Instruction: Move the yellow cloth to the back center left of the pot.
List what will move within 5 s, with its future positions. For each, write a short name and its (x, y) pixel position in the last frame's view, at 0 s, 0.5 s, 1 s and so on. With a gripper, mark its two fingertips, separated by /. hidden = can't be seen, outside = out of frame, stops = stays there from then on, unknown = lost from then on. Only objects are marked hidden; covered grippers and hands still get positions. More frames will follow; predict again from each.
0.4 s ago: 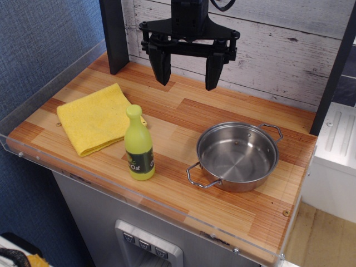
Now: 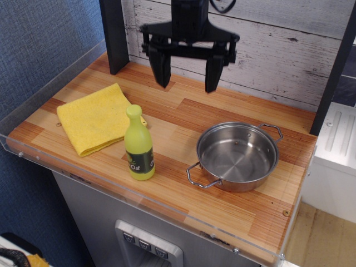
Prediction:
yellow cloth: (100, 119) (100, 119) (100, 119) (100, 119) (100, 119) (110, 116) (126, 111) (151, 106) (169, 103) (174, 103) (178, 103)
black robot gripper: (165, 87)/(209, 92) (144, 96)/(175, 99) (123, 104)/(141, 105) (105, 112)/(113, 112) (101, 120)/(107, 119) (108, 119)/(114, 118) (124, 113)/(129, 113) (148, 110)/(154, 110) (166, 107)/(171, 107) (171, 107)/(176, 107) (171, 106)/(181, 107)

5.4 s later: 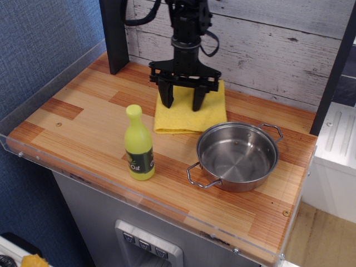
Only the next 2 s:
yellow cloth: (191, 107) (197, 107) (200, 107) stops
black robot gripper: (168, 107)/(196, 111) (164, 92)/(198, 96) (148, 73)/(187, 76) (113, 55)/(157, 55) (88, 55)/(132, 54)

